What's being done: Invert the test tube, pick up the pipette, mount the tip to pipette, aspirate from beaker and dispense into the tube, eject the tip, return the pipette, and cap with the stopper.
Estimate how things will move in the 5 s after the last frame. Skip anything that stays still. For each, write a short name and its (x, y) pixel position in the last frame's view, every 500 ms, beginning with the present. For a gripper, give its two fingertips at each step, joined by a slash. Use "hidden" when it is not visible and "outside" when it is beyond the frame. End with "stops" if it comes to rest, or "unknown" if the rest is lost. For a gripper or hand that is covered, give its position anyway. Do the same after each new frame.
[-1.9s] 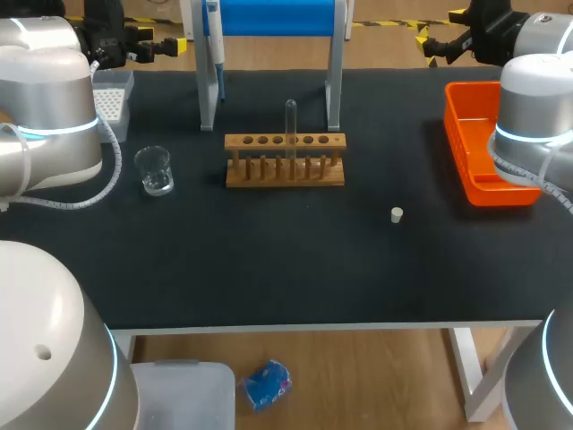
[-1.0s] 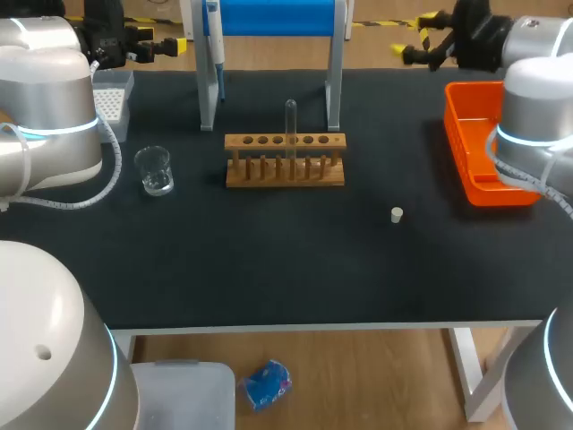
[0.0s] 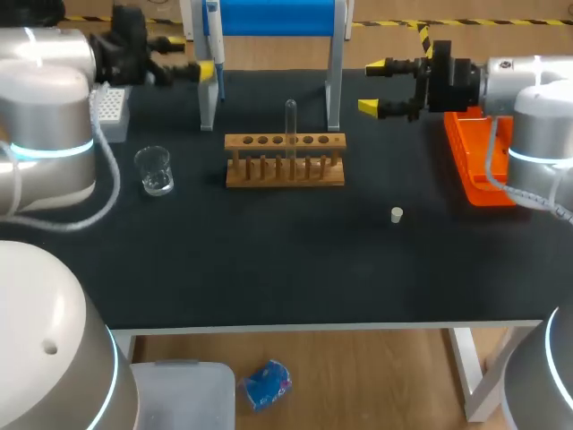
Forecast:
clear glass test tube: (291, 139) (291, 139) (291, 139) (291, 139) (291, 139) (291, 139) (291, 137) (292, 134) (292, 128) (292, 121) (293, 112)
robot's left gripper: (188, 47)/(211, 66) (188, 78)/(204, 102) (212, 92)/(226, 119) (214, 97)/(229, 124) stops
robot's right gripper: (356, 103)/(362, 72) (356, 103)/(362, 72) (356, 103)/(362, 72) (325, 116)/(324, 81) (287, 130)/(280, 99) (284, 130)/(278, 108) (282, 128)/(278, 114) (281, 122)/(280, 116) (280, 116)/(279, 110) (281, 108)/(280, 101) (281, 94)/(280, 87)

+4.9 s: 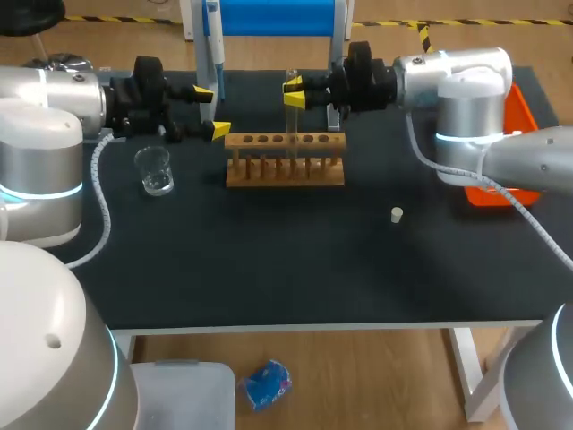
clear glass test tube: (292, 116) (296, 99) (300, 82) (301, 88) (299, 82) (292, 88) (307, 100) (312, 106) stops
robot's left gripper: (214, 97)/(229, 124) (214, 97)/(229, 124) (214, 97)/(229, 124) (214, 97)/(229, 124) (214, 97)/(229, 124) (214, 97)/(229, 124) (214, 97)/(229, 124) (214, 97)/(229, 124) (214, 97)/(229, 124) (216, 95)/(230, 124) (225, 95)/(237, 138)
robot's right gripper: (281, 97)/(280, 90) (281, 80)/(281, 74) (288, 62)/(288, 56) (289, 69)/(288, 64) (289, 49)/(288, 50) (287, 52)/(287, 58) (296, 68)/(296, 76) (298, 74)/(297, 83) stops

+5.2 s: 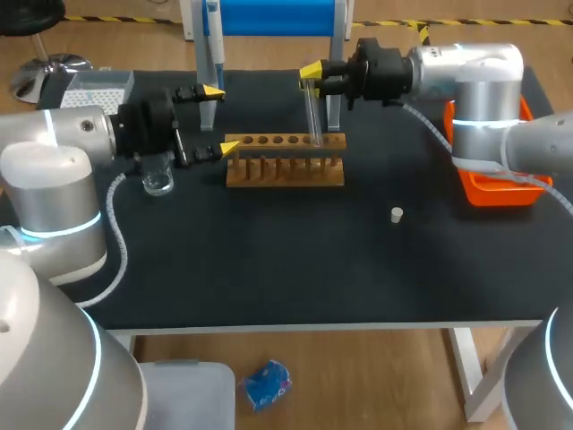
robot's left gripper: (225, 97)/(238, 140) (242, 95)/(251, 144) (240, 96)/(254, 142) (256, 93)/(262, 130) (271, 92)/(267, 128) (294, 95)/(291, 134) (321, 101)/(317, 141) (329, 98)/(325, 135) (324, 107)/(322, 126) (324, 116)/(323, 124) (325, 115)/(324, 123)

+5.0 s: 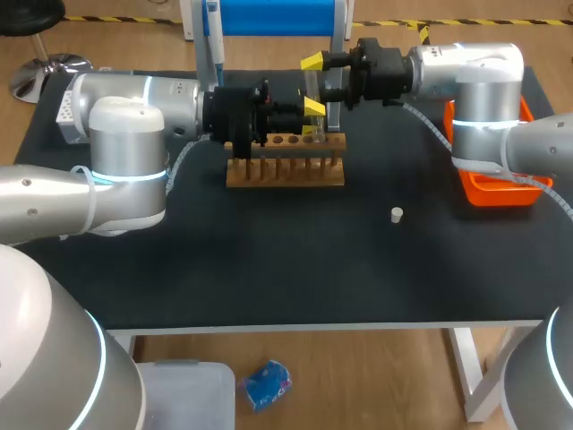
clear glass test tube: (314, 103) (314, 103) (314, 103) (314, 103) (314, 103) (314, 103) (314, 104) (312, 102) (310, 94) (299, 90) (292, 91)
robot's left gripper: (325, 115)/(324, 123) (325, 115)/(324, 123) (325, 115)/(324, 123) (325, 115)/(324, 123) (325, 115)/(324, 123) (325, 115)/(324, 123) (325, 115)/(324, 123) (322, 106)/(321, 116) (319, 87)/(317, 98) (308, 82)/(307, 93) (303, 75)/(302, 84)
robot's right gripper: (297, 67)/(295, 91) (301, 63)/(298, 94) (344, 90)/(342, 99) (340, 101)/(345, 90) (351, 131)/(353, 101) (356, 138)/(349, 107) (351, 140)/(345, 109) stops

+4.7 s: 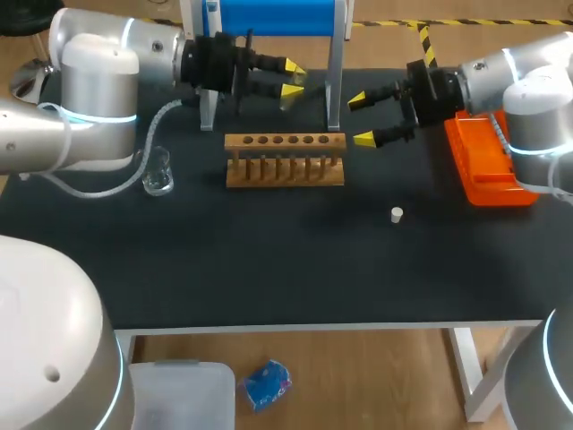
clear glass test tube: (293, 90) (291, 92) (290, 94) (290, 94) (293, 90) (292, 95) (294, 102) (293, 111) (291, 117) (292, 122) (293, 127)
robot's left gripper: (306, 76)/(304, 87) (304, 75)/(303, 85) (301, 59)/(302, 66) (298, 67)/(301, 74) (301, 63)/(303, 69) (300, 69)/(302, 75) (300, 76)/(302, 83) (299, 87)/(301, 93) (296, 94)/(298, 100) (297, 104)/(299, 110) (297, 101)/(301, 113)

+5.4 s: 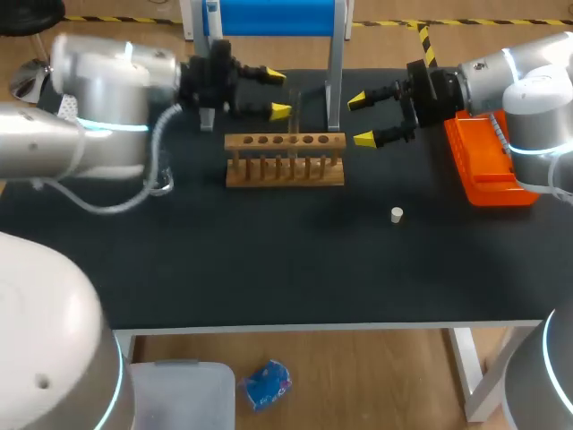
robot's left gripper: (286, 81)/(291, 108) (220, 64)/(226, 94) (196, 61)/(203, 93) (98, 46)/(119, 67) (50, 63)/(78, 78) (54, 65)/(82, 80) (63, 79)/(97, 88) (72, 92)/(107, 95) (77, 91)/(106, 93) (75, 94)/(102, 93) (82, 93)/(99, 93)

